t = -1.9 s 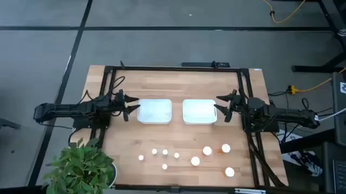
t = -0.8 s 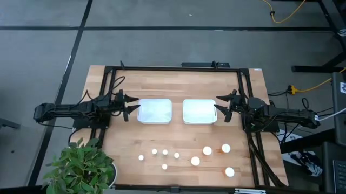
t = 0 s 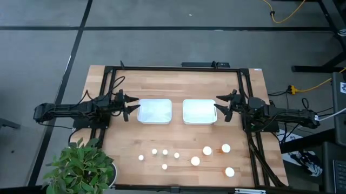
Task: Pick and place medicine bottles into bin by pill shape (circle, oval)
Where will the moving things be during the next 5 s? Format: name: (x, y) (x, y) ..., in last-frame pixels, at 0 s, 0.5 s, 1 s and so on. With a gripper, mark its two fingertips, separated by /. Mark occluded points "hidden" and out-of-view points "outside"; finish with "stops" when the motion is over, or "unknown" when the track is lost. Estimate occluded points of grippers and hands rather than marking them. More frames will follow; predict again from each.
robot's right gripper: (214, 104)/(216, 97) (216, 99)/(216, 97) (217, 94)/(219, 91) (218, 93)/(220, 89) (224, 106)/(220, 100) (227, 105)/(229, 99) (228, 129)/(233, 123) (235, 146)/(240, 139) (233, 156)/(239, 148) (232, 156)/(237, 149) (228, 153)/(233, 146)

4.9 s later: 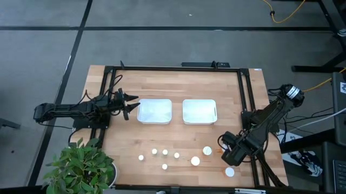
orange pill bottle with white cap: (224, 149) (224, 149) (224, 149) (224, 149) (223, 149) (222, 148) (218, 138) (208, 120) (200, 110) stops
robot's right gripper: (228, 153)/(233, 146) (227, 153)/(233, 146) (226, 155)/(232, 146) (227, 155)/(234, 146) (223, 152)/(229, 143) (223, 150)/(228, 143) (223, 142)/(227, 135) (207, 120)/(210, 112) (200, 113)/(202, 106) (201, 112)/(204, 106) (201, 111)/(204, 104)

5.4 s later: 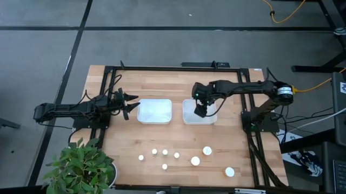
robot's right gripper: (198, 109)/(202, 102) (212, 123)/(215, 115) (220, 147)/(224, 139) (220, 155)/(225, 147) (216, 159)/(221, 151) (216, 158)/(221, 150) (214, 159)/(220, 150) (208, 156)/(213, 147) (205, 155)/(209, 145) (204, 153)/(207, 146) (199, 136)/(201, 128)

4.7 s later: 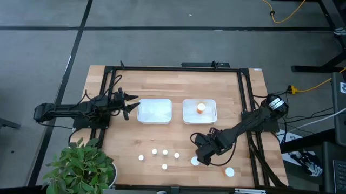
robot's right gripper: (202, 150)/(205, 143) (194, 124)/(197, 116) (189, 114)/(192, 108) (188, 111)/(192, 105) (188, 111)/(192, 104) (192, 114)/(196, 107) (204, 141)/(208, 133) (209, 161)/(211, 151) (206, 163)/(210, 151) (206, 169)/(208, 156) (196, 165)/(197, 153)

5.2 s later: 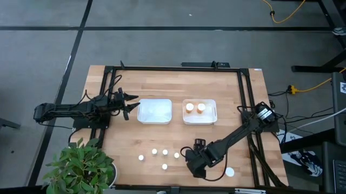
robot's right gripper: (194, 166)/(194, 153) (193, 164)/(193, 153) (194, 161)/(194, 153) (200, 129)/(203, 122) (213, 111)/(218, 105) (207, 118)/(211, 112) (205, 117)/(209, 112) (204, 118)/(209, 111) (200, 117)/(205, 110) (210, 141)/(215, 134) (229, 164)/(235, 157)

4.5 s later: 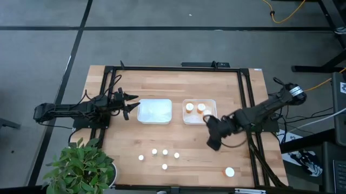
robot's right gripper: (210, 141)/(215, 134) (229, 164)/(235, 157) (241, 180)/(249, 175) (238, 189)/(245, 182) (231, 182)/(239, 176) (227, 179)/(235, 173) (224, 177)/(233, 171) (223, 175)/(233, 169) (224, 175)/(232, 170) (223, 171)/(230, 167) (208, 139)/(213, 133)

